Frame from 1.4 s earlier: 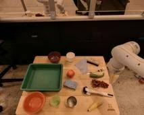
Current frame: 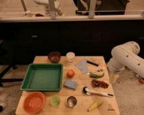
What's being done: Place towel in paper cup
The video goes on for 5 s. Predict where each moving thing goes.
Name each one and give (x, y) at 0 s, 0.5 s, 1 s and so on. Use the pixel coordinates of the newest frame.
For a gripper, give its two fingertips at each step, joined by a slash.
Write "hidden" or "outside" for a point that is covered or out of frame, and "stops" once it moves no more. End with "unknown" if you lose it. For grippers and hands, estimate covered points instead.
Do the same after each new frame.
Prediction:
robot's right gripper: (111, 83)/(106, 66) (111, 83)/(106, 66) (111, 83)/(106, 66) (111, 83)/(106, 66) (111, 83)/(106, 66) (111, 83)/(106, 66) (111, 82)/(106, 66) (111, 82)/(106, 66) (111, 82)/(106, 66) (108, 83)/(104, 67) (108, 83)/(103, 67)

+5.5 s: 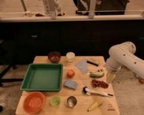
robot's right gripper: (107, 83)/(103, 67) (101, 81)/(96, 66) (94, 77)/(90, 63) (87, 74)/(85, 61) (86, 74)/(83, 61) (86, 73)/(84, 60) (86, 73)/(84, 60) (84, 72)/(82, 60) (85, 72)/(83, 60) (85, 72)/(84, 61) (86, 73)/(85, 61)

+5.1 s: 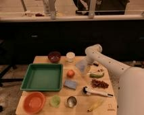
grey-blue towel: (82, 66) (82, 66) (82, 66) (82, 66) (81, 66) (81, 66) (79, 66) (77, 65) (75, 63) (73, 60) (70, 57)
robot's right gripper: (86, 73)/(85, 62) (85, 74)/(84, 62) (84, 74)/(83, 63) (84, 73)/(83, 65) (84, 69)/(84, 68) (84, 68)/(84, 67) (82, 66)/(82, 65) (81, 64)/(81, 63) (78, 60)/(78, 60) (77, 56)/(77, 55) (74, 54)/(74, 53)

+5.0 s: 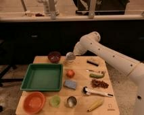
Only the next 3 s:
grey-blue towel: (70, 57) (67, 55) (66, 52) (66, 52) (68, 53) stops
robot's right gripper: (74, 54)/(74, 53) (71, 51)/(71, 50) (70, 48)/(70, 47) (70, 49)/(70, 48) (72, 50)/(71, 49) (72, 50)/(72, 49) (72, 51)/(72, 50)

